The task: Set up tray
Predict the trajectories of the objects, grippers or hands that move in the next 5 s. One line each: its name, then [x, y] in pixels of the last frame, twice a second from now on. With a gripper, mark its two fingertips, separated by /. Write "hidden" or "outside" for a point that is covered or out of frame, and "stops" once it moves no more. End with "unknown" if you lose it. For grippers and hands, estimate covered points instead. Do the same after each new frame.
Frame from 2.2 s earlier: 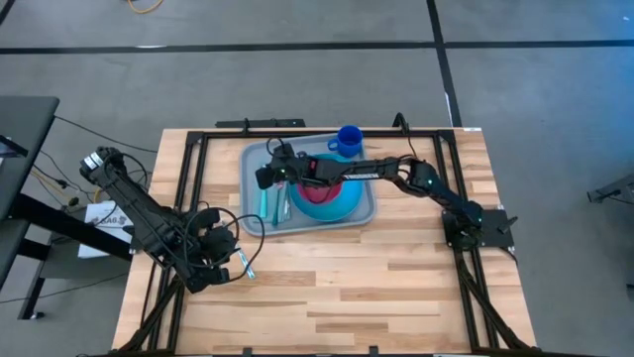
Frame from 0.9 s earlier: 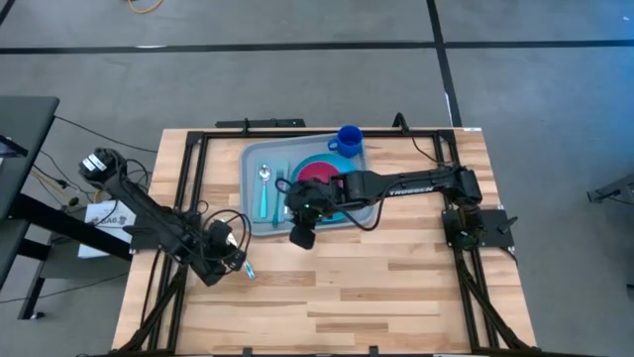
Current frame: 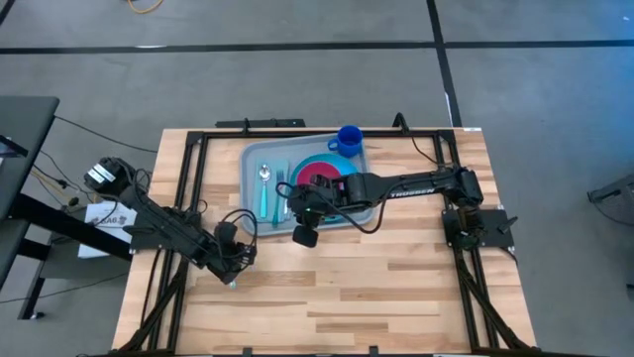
knife with teal handle: [228, 255] [227, 254] [227, 254] [226, 248] [226, 242] [236, 227] [261, 200] [274, 184] stops
robot's left gripper: [241, 250]/[246, 251] [241, 257]/[246, 259] [224, 260]/[230, 261] [221, 255]/[227, 255] [223, 251]/[226, 252] [230, 229]/[231, 229] [250, 199]/[251, 199] [274, 182]/[274, 182] [276, 183]/[276, 183] [274, 180]/[275, 180] [273, 186]/[276, 186]
robot's right gripper: [295, 216]/[297, 210] [295, 212]/[297, 206] [296, 207]/[298, 202] [291, 205]/[293, 199] [292, 205]/[293, 200] [298, 211]/[299, 205] [316, 197]/[317, 191] [344, 193]/[346, 187] [349, 206]/[351, 200] [354, 203]/[356, 197] [354, 203]/[356, 197]

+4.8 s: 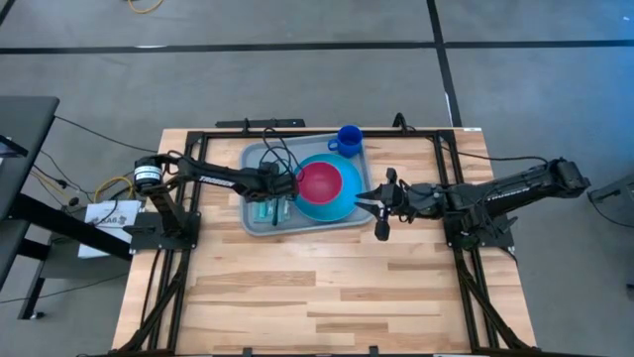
robot's left gripper: [274, 185]/[277, 186] [272, 188]/[275, 189] [249, 164]/[251, 166] [215, 169]/[217, 171] [232, 189]/[233, 192] [241, 208]/[241, 211] [239, 209]/[239, 212] [243, 216]/[243, 220] [247, 218]/[247, 221] stops
robot's right gripper: [354, 203]/[356, 197] [354, 203]/[355, 197] [361, 195]/[363, 188] [369, 204]/[370, 198] [392, 226]/[390, 219] [407, 218]/[405, 212] [406, 213]/[405, 206] stops

